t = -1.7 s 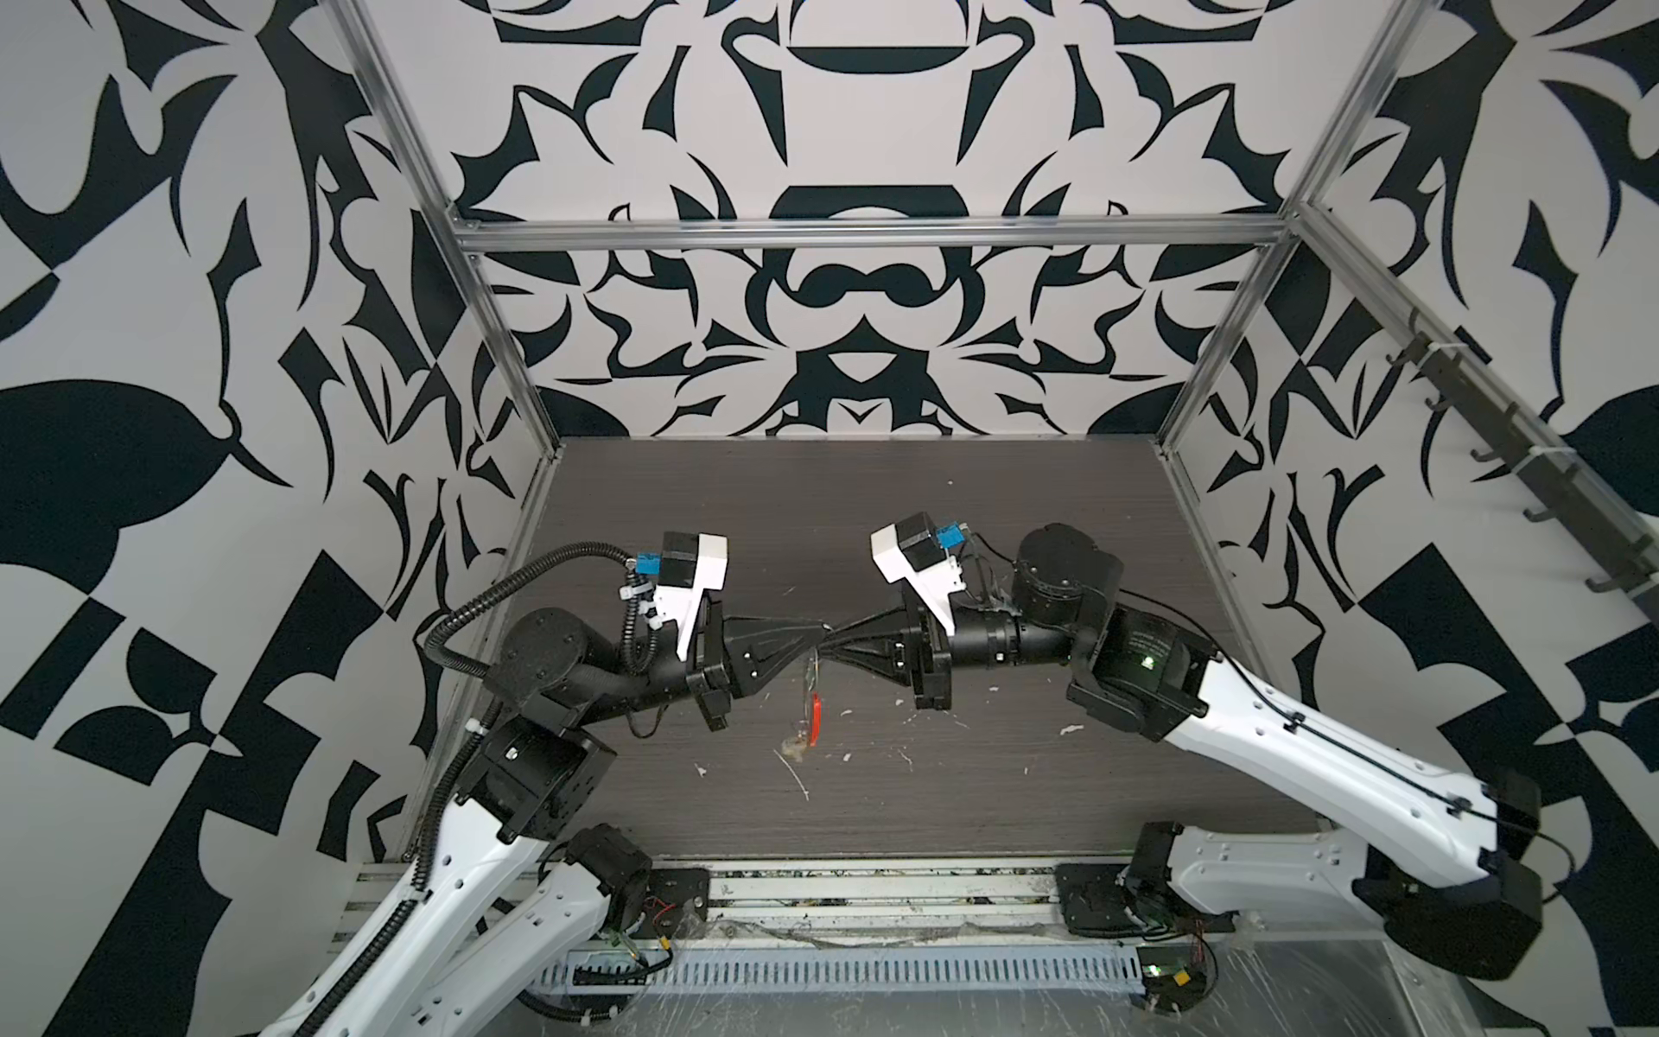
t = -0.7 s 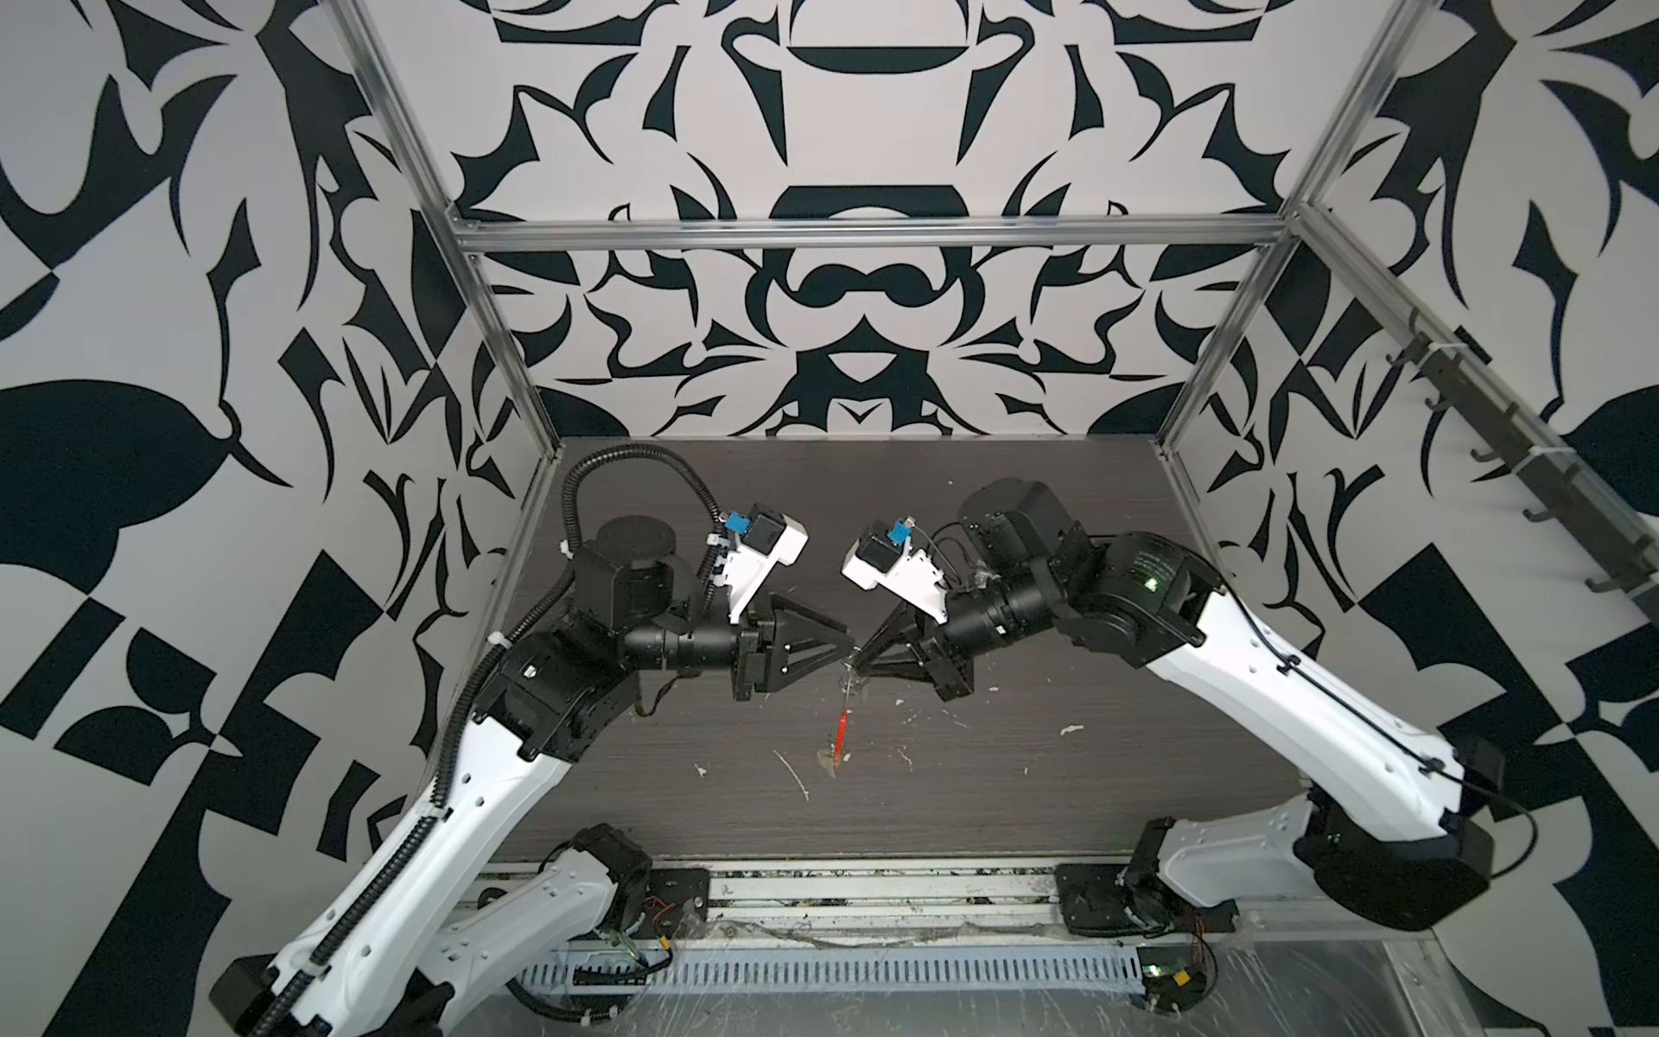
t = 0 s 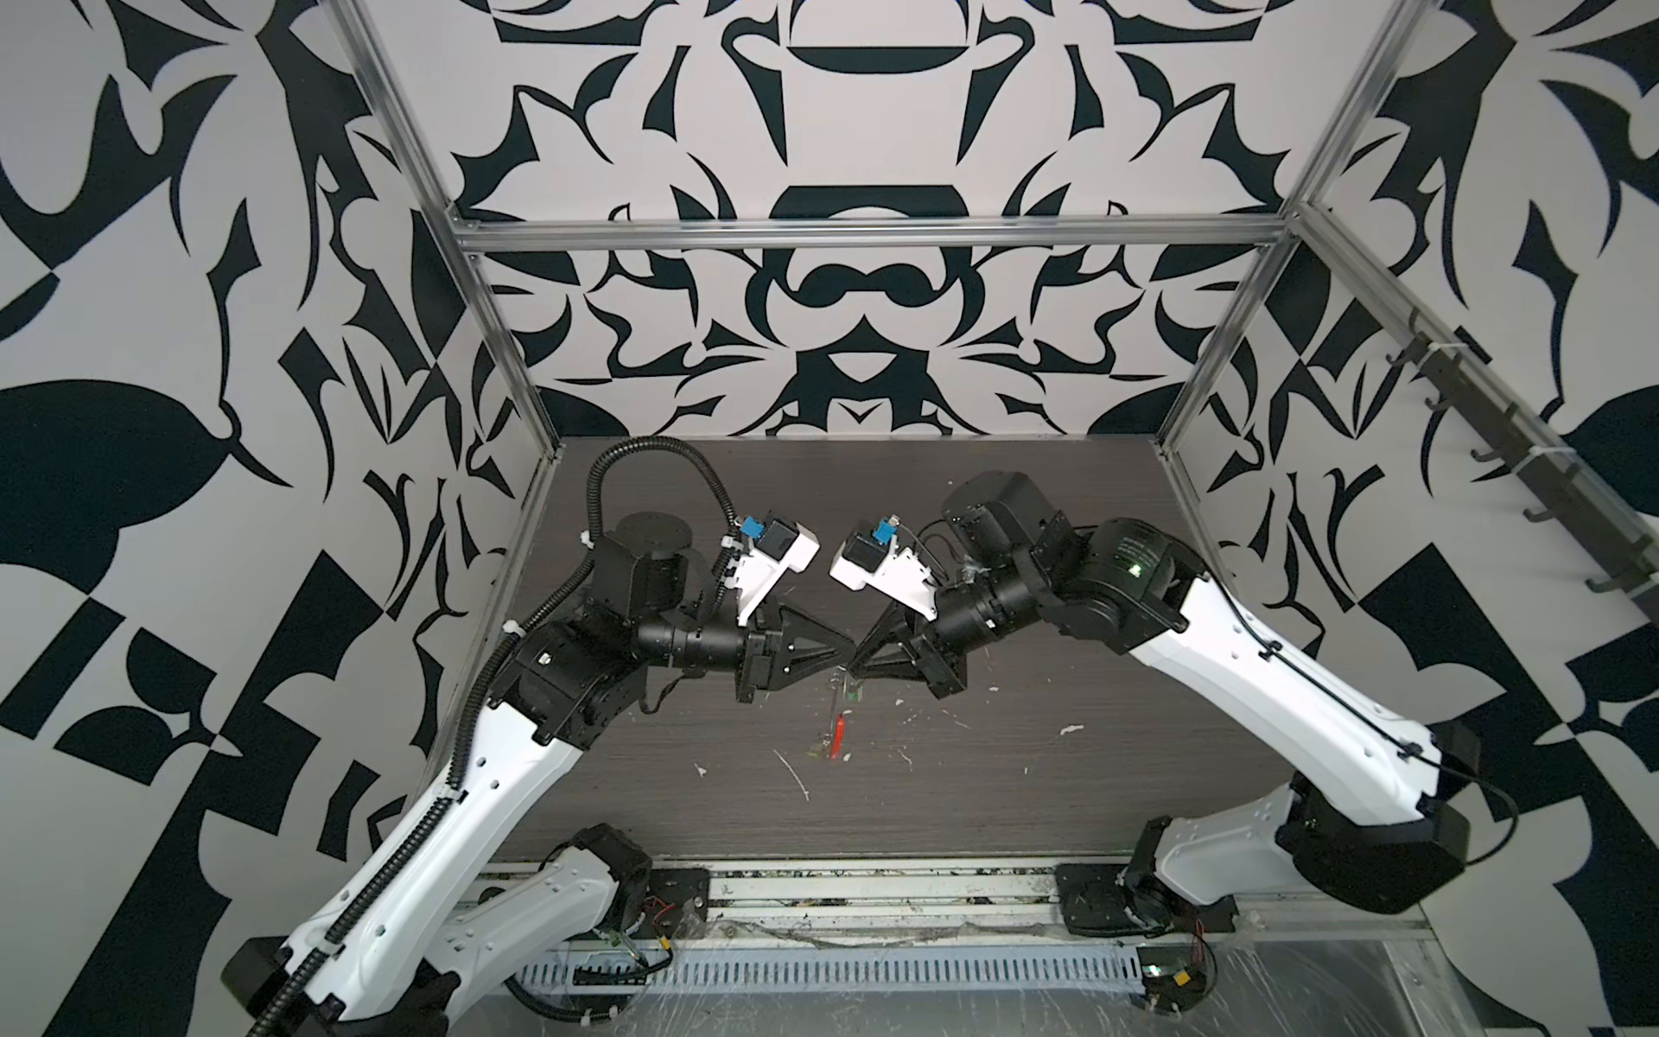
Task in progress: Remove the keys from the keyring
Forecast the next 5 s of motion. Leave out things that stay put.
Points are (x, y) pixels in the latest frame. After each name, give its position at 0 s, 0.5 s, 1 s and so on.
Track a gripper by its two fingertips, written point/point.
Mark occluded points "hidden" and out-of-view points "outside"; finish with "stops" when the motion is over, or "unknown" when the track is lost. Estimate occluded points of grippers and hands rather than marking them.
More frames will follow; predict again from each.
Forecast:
large metal keyring with red handle: (840, 710) (837, 702) (836, 695) (840, 690) (839, 694) (830, 689) (824, 683) (831, 678) (814, 684) stops
key with green tag: (853, 690) (848, 677) (845, 667) (845, 664) (847, 666) (831, 661) (817, 657) (849, 643) (893, 668) (898, 696) (895, 703)
robot's left gripper: (852, 649)/(854, 654) (853, 644)/(854, 646) (836, 626)/(837, 629) (838, 624)/(839, 626) (840, 628)/(841, 630) (837, 620)/(838, 622) (833, 608)/(834, 610) (822, 614)/(822, 616) (805, 624)/(806, 626) stops
robot's right gripper: (852, 668)/(852, 667) (851, 667)/(853, 657) (870, 657)/(878, 623) (849, 654)/(853, 618) (849, 647)/(850, 636) (849, 644)/(849, 644) (832, 651)/(832, 651) (859, 636)/(859, 635) (895, 642)/(895, 642) (905, 685)/(908, 685) (900, 648)/(922, 641)

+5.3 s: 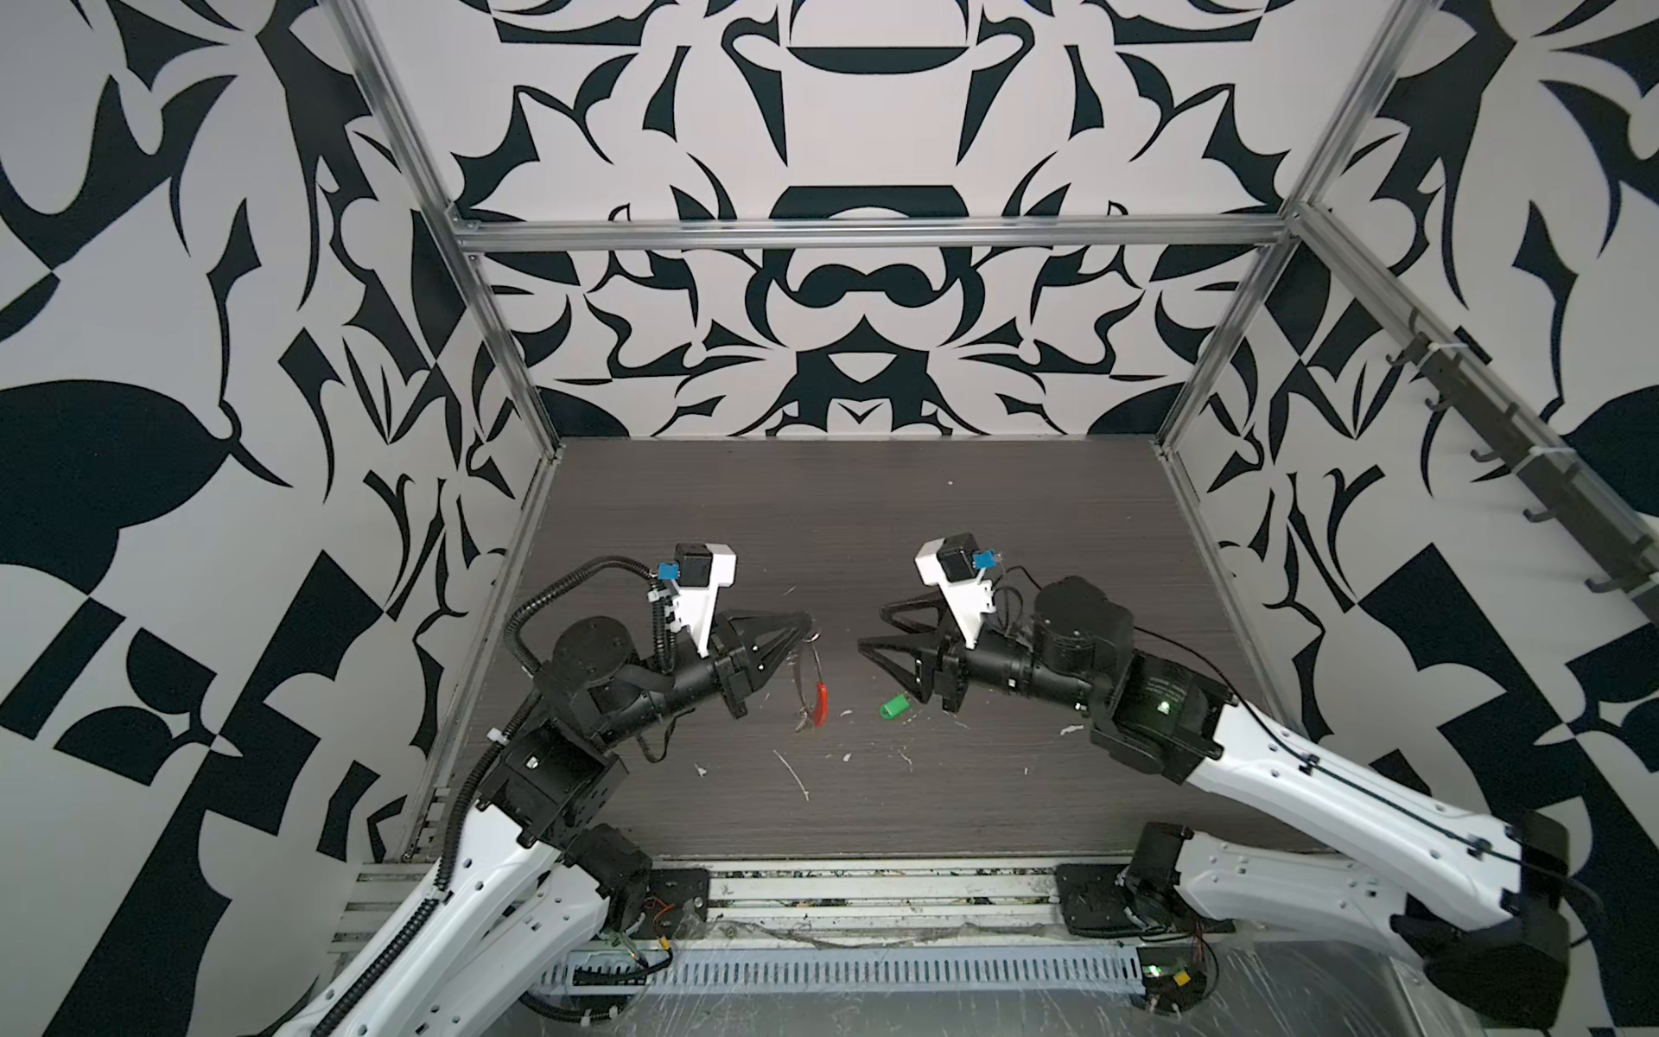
large metal keyring with red handle: (811, 682) (817, 672) (850, 629) (866, 629) (866, 658) (866, 658) (861, 635) (839, 593) (826, 570) stops
key with yellow tag: (806, 726) (812, 722) (845, 690) (857, 711) (850, 767) (850, 774) (867, 724) (859, 674) (854, 650) stops
robot's left gripper: (809, 619)/(810, 621) (812, 612)/(813, 614) (802, 606)/(821, 626) (807, 619)/(835, 652) (834, 633)/(845, 652) (846, 641)/(849, 647) (838, 614)/(841, 617) (809, 567)/(812, 568) (801, 562)/(804, 562) stops
robot's right gripper: (862, 639)/(882, 610) (815, 683)/(834, 648) (851, 637)/(853, 635) (885, 624)/(885, 622) (882, 652)/(882, 650) (882, 652)/(882, 650) (888, 634)/(892, 612) (866, 665)/(881, 639) (844, 647)/(861, 625) (849, 638)/(855, 630) (853, 635)/(853, 635)

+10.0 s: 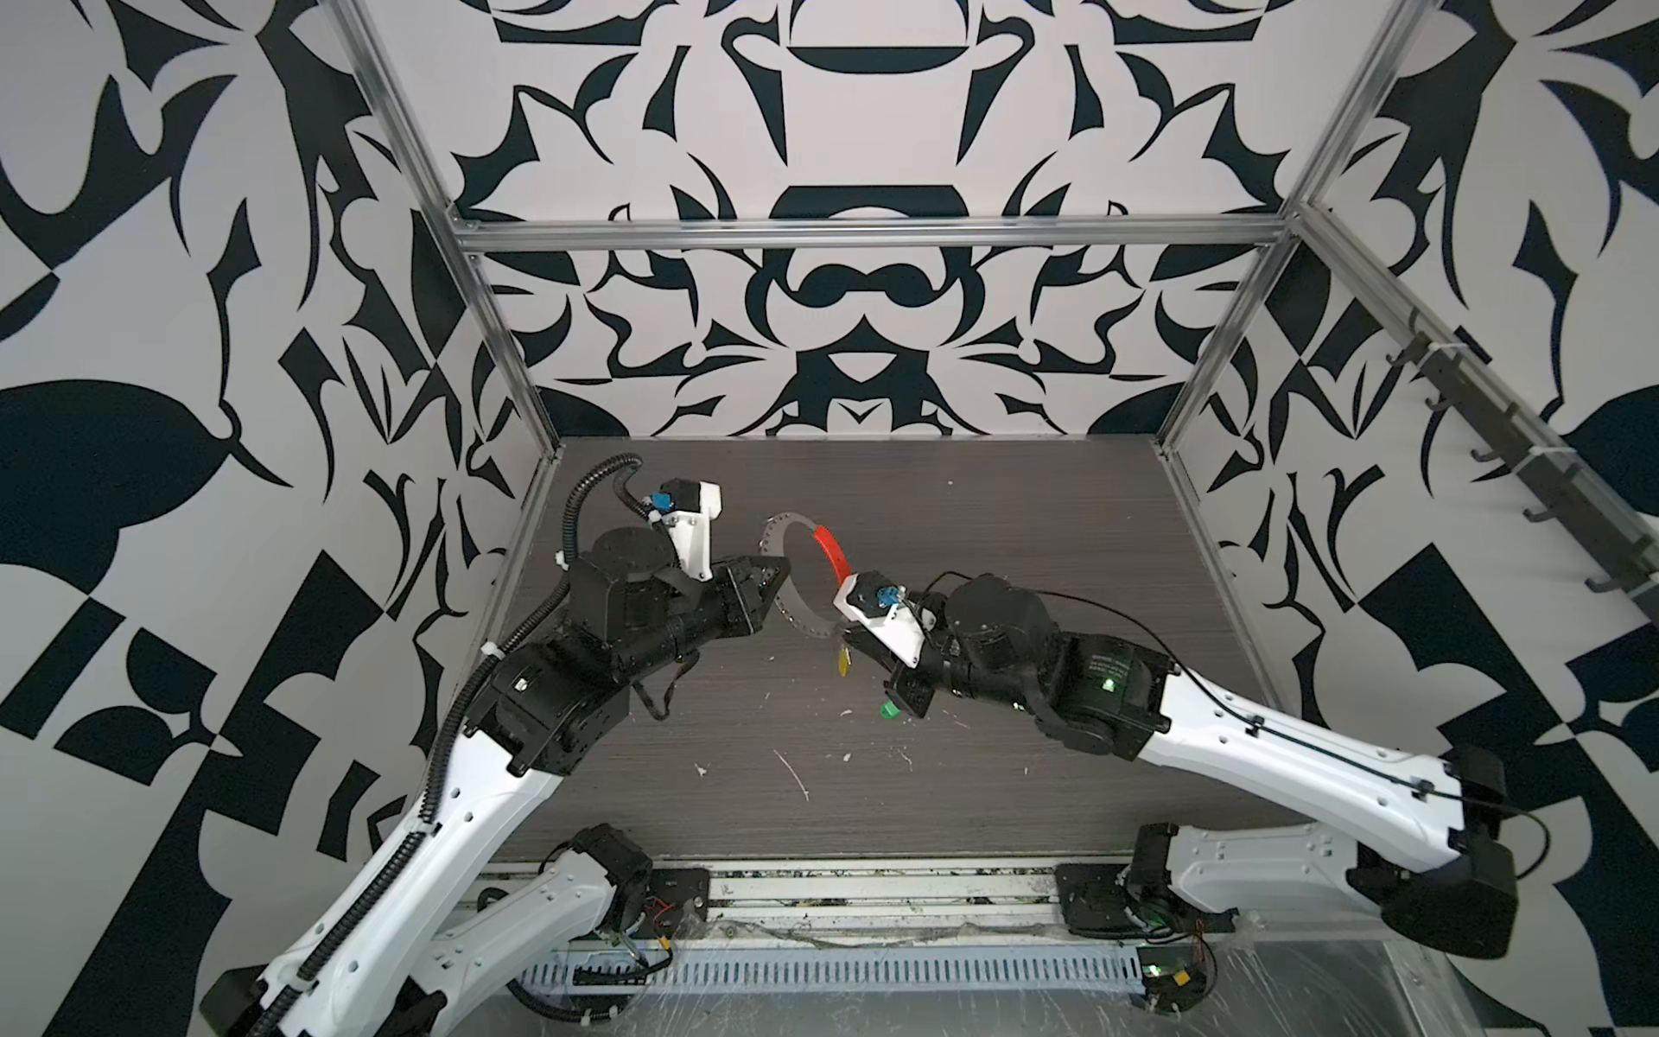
large metal keyring with red handle: (806, 573) (814, 565) (810, 565) (811, 565) (811, 567) (801, 564) (800, 567) (801, 569) (801, 570) (801, 570) (813, 607)
key with yellow tag: (842, 658) (850, 653) (843, 650) (848, 644) (850, 637) (848, 641) (848, 647) (848, 648) (849, 648) (845, 656) (851, 613)
robot's left gripper: (781, 565)/(785, 564) (789, 558)/(793, 558) (789, 560)/(793, 560) (784, 558)/(788, 557) (766, 570)/(782, 565) (756, 555)/(760, 554) (761, 554)/(764, 553) (749, 556)/(752, 556) (750, 558)/(752, 558) (754, 559)/(757, 559) (704, 582)/(747, 578)
robot's right gripper: (846, 638)/(846, 637) (853, 631)/(853, 630) (845, 635)/(845, 635) (858, 623)/(858, 623) (857, 611)/(858, 611) (851, 616)/(851, 615) (849, 627)/(849, 626) (846, 618)/(846, 617) (845, 625)/(845, 624) (850, 628)/(850, 628) (848, 590)/(848, 589)

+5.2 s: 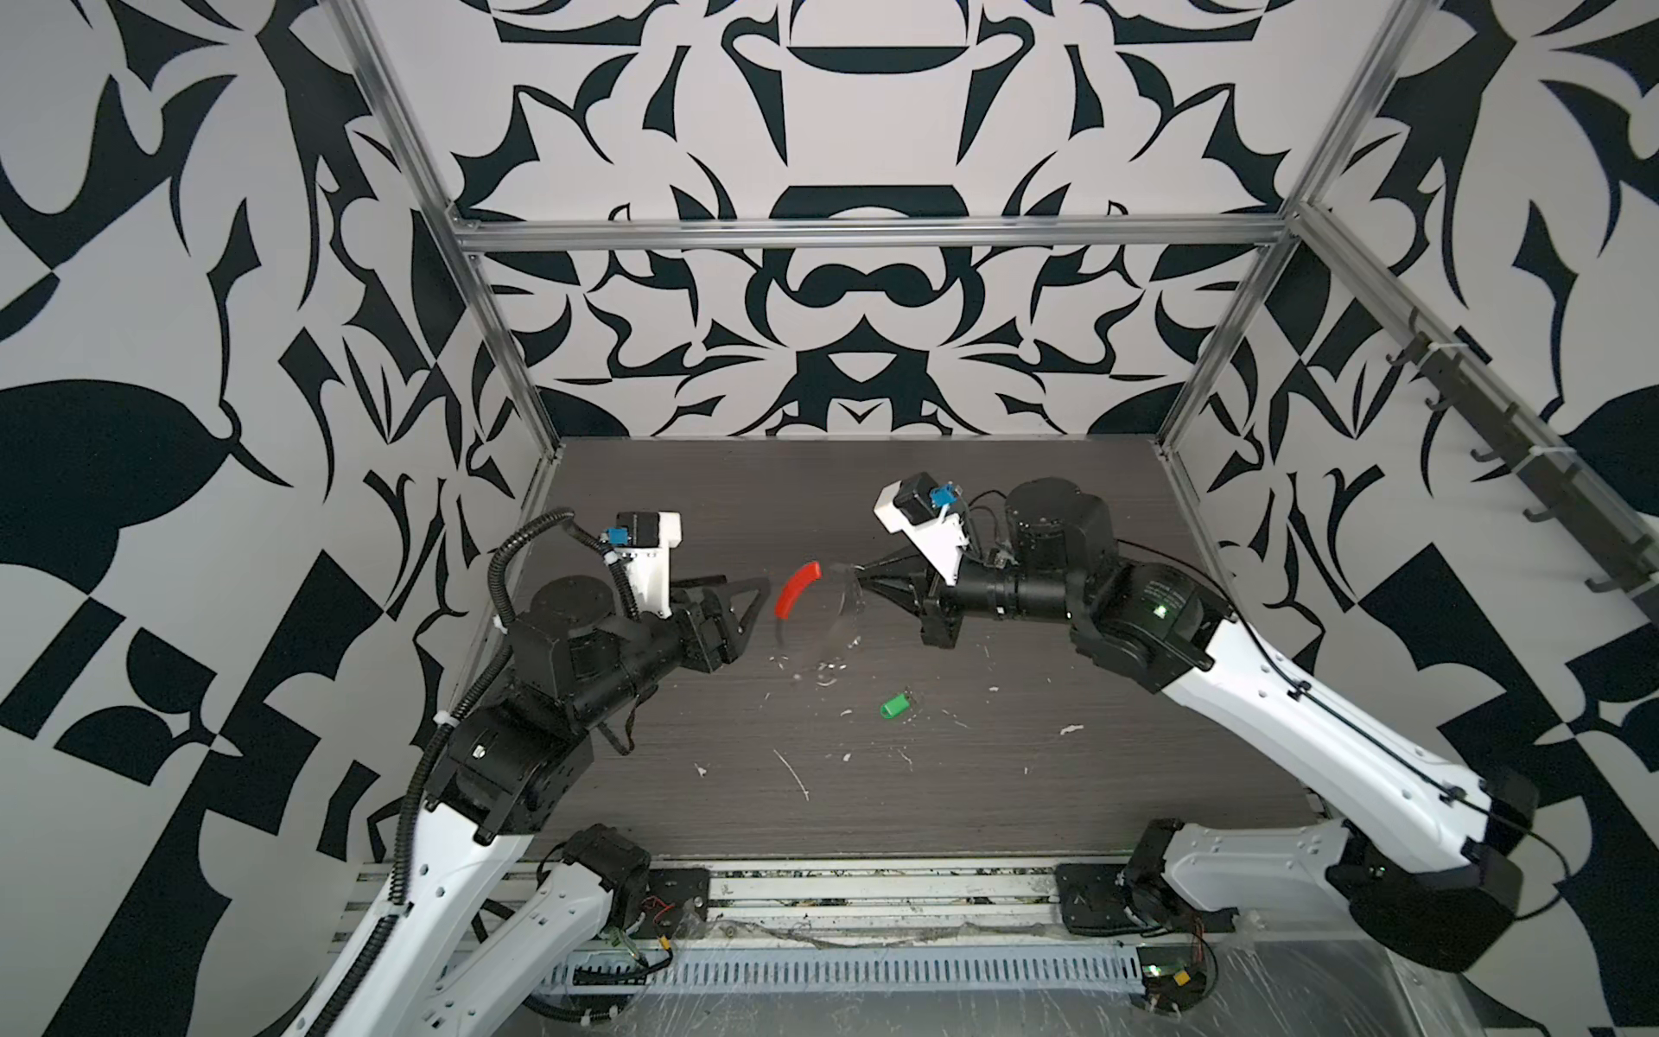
large metal keyring with red handle: (817, 620) (817, 635) (817, 656) (817, 651) (817, 644) (819, 635) (832, 633) (829, 625) (843, 637) (856, 648) (863, 652)
key with yellow tag: (853, 599) (855, 620) (850, 635) (850, 639) (848, 637) (845, 630) (845, 625) (842, 625) hidden hidden hidden
robot's left gripper: (728, 580)/(769, 584) (800, 593)/(817, 605) (835, 596)/(842, 606) (830, 594)/(841, 611) (822, 614)/(850, 640) (834, 635)/(857, 654) (830, 633)/(841, 641) (823, 625)/(835, 634) (831, 633)/(832, 634) stops
robot's right gripper: (856, 578)/(857, 578) (854, 601)/(854, 601) (848, 620)/(848, 620) (848, 621)/(848, 621) (844, 606)/(845, 606) (851, 609)/(851, 609) (854, 610)/(854, 609) (852, 614)/(853, 614) (849, 615)/(850, 615) (870, 645)/(870, 645) (869, 655)/(870, 654)

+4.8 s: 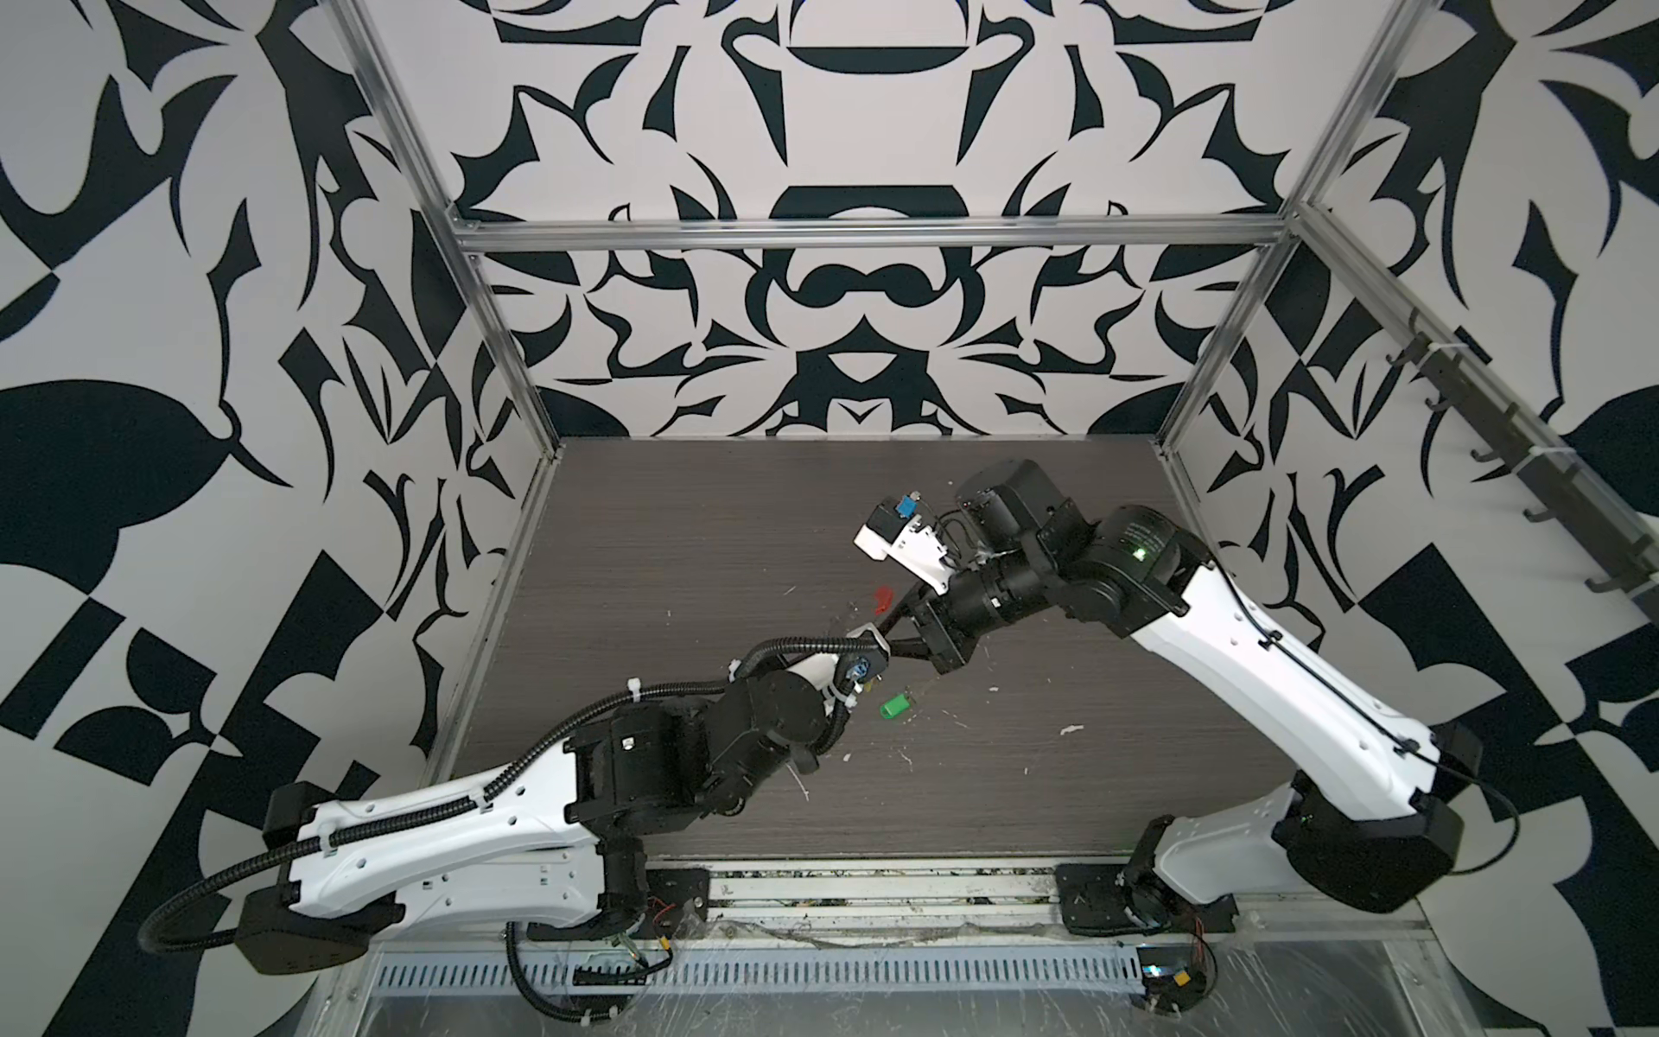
large metal keyring with red handle: (861, 648) (868, 661) (915, 710) (841, 682) (838, 674) (839, 672) (844, 671) (858, 665) (850, 641) (837, 612) (840, 634)
key with yellow tag: hidden hidden (881, 710) (877, 718) (871, 707) (873, 701) (876, 683) (862, 650) (849, 625) (837, 603) (840, 625)
robot's left gripper: (831, 642)/(833, 643) (827, 649)/(829, 652) (796, 624)/(825, 659) (830, 622)/(850, 646) (855, 644)/(867, 669) (863, 654)/(867, 664) (865, 651)/(866, 652) (848, 608)/(849, 609) (834, 571)/(835, 571) (821, 570)/(823, 570) (822, 594)/(823, 594)
robot's right gripper: (870, 651)/(870, 651) (867, 662)/(867, 662) (875, 683)/(875, 683) (873, 689)/(873, 688) (871, 674)/(871, 673) (871, 669)/(871, 669) (871, 665)/(872, 661) (900, 625)/(912, 600) (884, 606)/(899, 585) (878, 603)/(895, 581) (862, 634)/(876, 608)

